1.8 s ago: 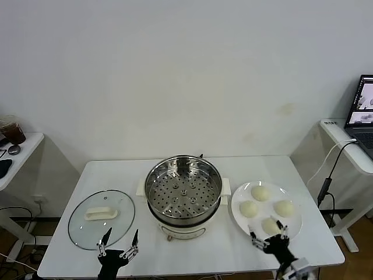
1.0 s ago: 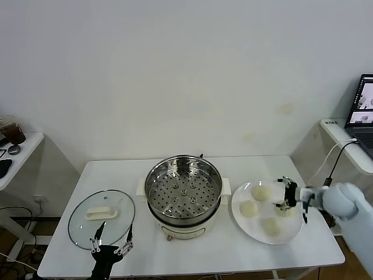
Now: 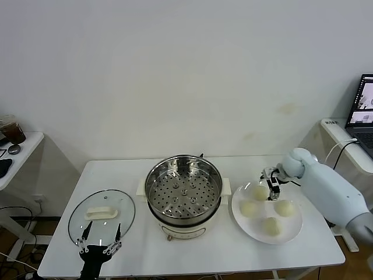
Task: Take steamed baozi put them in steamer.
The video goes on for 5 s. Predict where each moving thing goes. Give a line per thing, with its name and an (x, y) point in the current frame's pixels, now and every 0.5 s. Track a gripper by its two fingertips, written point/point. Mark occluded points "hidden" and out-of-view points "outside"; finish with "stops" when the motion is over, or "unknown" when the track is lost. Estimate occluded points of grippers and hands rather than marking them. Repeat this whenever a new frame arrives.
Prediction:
white baozi: (261, 193) (259, 192) (258, 178) (250, 168) (215, 168) (180, 169) (179, 172) stops
robot's left gripper: (91, 221)/(118, 224) (85, 221)/(113, 223) (83, 221)/(111, 223) (83, 217)/(111, 219) (75, 217)/(104, 218) (70, 218)/(99, 219) (69, 219)/(99, 219) (67, 215)/(97, 216) (69, 209)/(99, 211) (69, 210)/(99, 212) (67, 211)/(98, 213)
robot's right gripper: (259, 182)/(265, 200) (256, 185)/(260, 198) (256, 184)/(260, 196) (246, 150)/(252, 163) (193, 148)/(204, 159) (172, 169)/(186, 174) (172, 174)/(188, 177) (170, 165)/(191, 171) (222, 152)/(237, 169) (254, 185)/(263, 205) (251, 197)/(259, 217)

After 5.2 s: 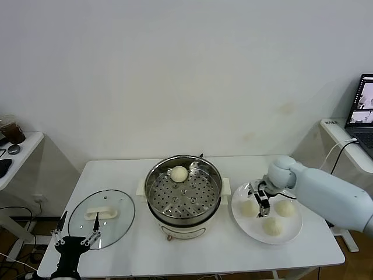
white baozi: (249, 209) (249, 209) (229, 191) (210, 173) (187, 163) (168, 178) (164, 184) (161, 188) stops
robot's left gripper: (66, 212)/(97, 213) (64, 212)/(95, 213) (66, 209)/(96, 211) (71, 204)/(101, 207) (68, 204)/(98, 205) (67, 203)/(97, 204) (66, 204)/(96, 205) (69, 201)/(99, 202) (73, 203)/(102, 205) (71, 206)/(101, 208) (68, 208)/(98, 210)
robot's right gripper: (248, 198)/(256, 217) (245, 201)/(251, 216) (250, 193)/(255, 205) (236, 153)/(240, 166) (183, 159)/(186, 173) (163, 177)/(164, 191) (161, 181)/(162, 200) (182, 166)/(186, 187) (245, 178)/(253, 199) (272, 206)/(281, 227) (272, 214)/(280, 235)

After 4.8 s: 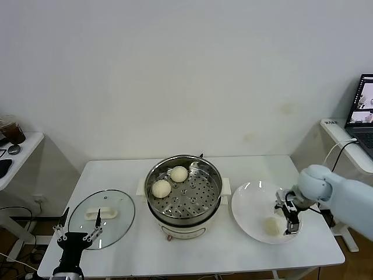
white baozi: (272, 226) (272, 226) (270, 223) (250, 205) (230, 187) (205, 176) (184, 195) (181, 201) stops
robot's left gripper: (68, 208)/(99, 209) (67, 208)/(98, 210) (68, 207)/(98, 209) (67, 207)/(98, 208) (67, 206)/(98, 208) (63, 206)/(94, 207) (57, 206)/(89, 206) (57, 206)/(89, 207) (60, 204)/(91, 205) (67, 203)/(97, 205) (70, 206)/(99, 208)
robot's right gripper: (274, 213)/(283, 234) (268, 214)/(275, 234) (267, 218)/(271, 231) (266, 211)/(271, 222) (252, 173)/(258, 184) (200, 172)/(210, 182) (177, 194)/(191, 199) (171, 201)/(193, 205) (189, 179)/(210, 190) (251, 174)/(263, 194) (285, 192)/(293, 212)

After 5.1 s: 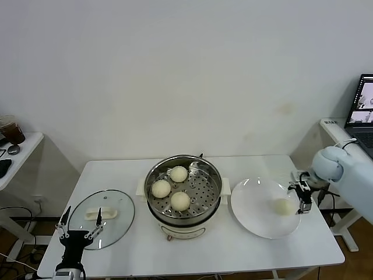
white baozi: (284, 206) (284, 206) (282, 198) (280, 190) (252, 169) (210, 167) (195, 180) (194, 185) stops
robot's left gripper: (70, 206)/(99, 208) (69, 208)/(98, 209) (68, 208)/(98, 209) (69, 206)/(98, 207) (72, 201)/(101, 203) (67, 201)/(97, 203) (63, 202)/(94, 204) (62, 202)/(93, 204) (63, 201)/(94, 203) (69, 202)/(99, 204) (75, 200)/(104, 203)
robot's right gripper: (287, 193)/(295, 213) (284, 195)/(290, 215) (281, 199)/(285, 212) (283, 197)/(286, 206) (254, 158)/(258, 169) (205, 158)/(208, 170) (192, 177)/(194, 187) (194, 179)/(196, 190) (196, 169)/(199, 189) (198, 155)/(194, 178) (225, 143)/(208, 161)

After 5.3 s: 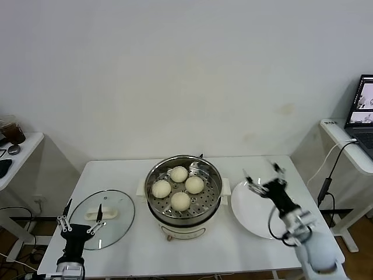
glass lid with cream handle: (101, 219) (101, 219) (101, 219) (101, 219) (100, 218) (88, 208) (90, 191) (128, 178) (164, 180) (177, 182) (181, 185)
robot's left gripper: (72, 199)/(101, 203) (86, 210)/(99, 223) (95, 204)/(98, 218) (99, 194)/(101, 207) (100, 198)/(101, 203) (92, 195)/(93, 197) (76, 165)/(77, 167) (123, 152)/(124, 154) (163, 154)/(163, 157) (176, 156)/(176, 158) (179, 160)/(179, 162)
robot's right gripper: (266, 155)/(243, 166) (308, 194)/(281, 197) (310, 214)/(283, 215) (309, 220)/(283, 221) (305, 222)/(279, 223) (297, 221)/(272, 224) (287, 221)/(263, 224) (281, 222)/(257, 226) (276, 223)/(253, 228) stops

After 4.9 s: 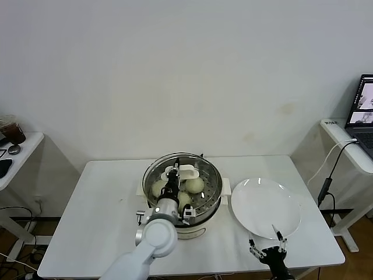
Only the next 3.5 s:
robot's left gripper: (179, 159)/(179, 161) (181, 162)/(181, 164) (183, 163)/(183, 165) (184, 163)/(185, 166) (176, 162)/(181, 175) (140, 186)/(161, 202) (110, 223)/(137, 227) (96, 240)/(122, 240)
robot's right gripper: (275, 224)/(252, 230) (274, 225)/(250, 231) (273, 226)/(250, 231) (272, 226)/(249, 232) (273, 227)/(250, 233) (270, 226)/(247, 232) (264, 233)/(241, 239) (265, 236)/(241, 242)

